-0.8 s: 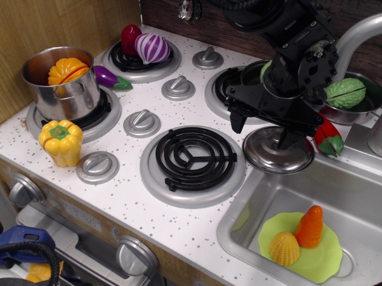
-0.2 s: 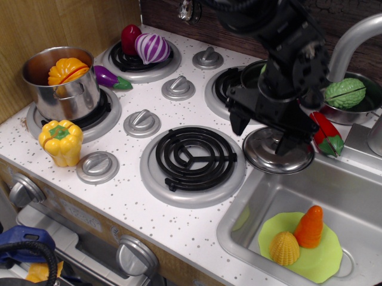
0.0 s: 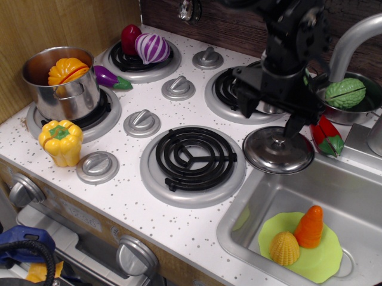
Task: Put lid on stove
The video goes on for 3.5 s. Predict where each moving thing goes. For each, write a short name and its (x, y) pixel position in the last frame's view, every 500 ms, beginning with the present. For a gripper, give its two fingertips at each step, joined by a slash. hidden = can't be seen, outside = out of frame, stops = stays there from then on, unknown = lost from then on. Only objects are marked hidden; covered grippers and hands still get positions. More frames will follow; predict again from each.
silver pot lid: (278, 150) (278, 150) (278, 150) (278, 150) (279, 151) (285, 161) (269, 145) (227, 142)
black robot gripper: (247, 117)/(288, 138) (262, 111)/(302, 127) (263, 124)/(304, 139) (262, 135)/(301, 148) (264, 137)/(289, 145) (276, 147)/(296, 153) (262, 130)/(282, 136) (223, 126)/(242, 134)

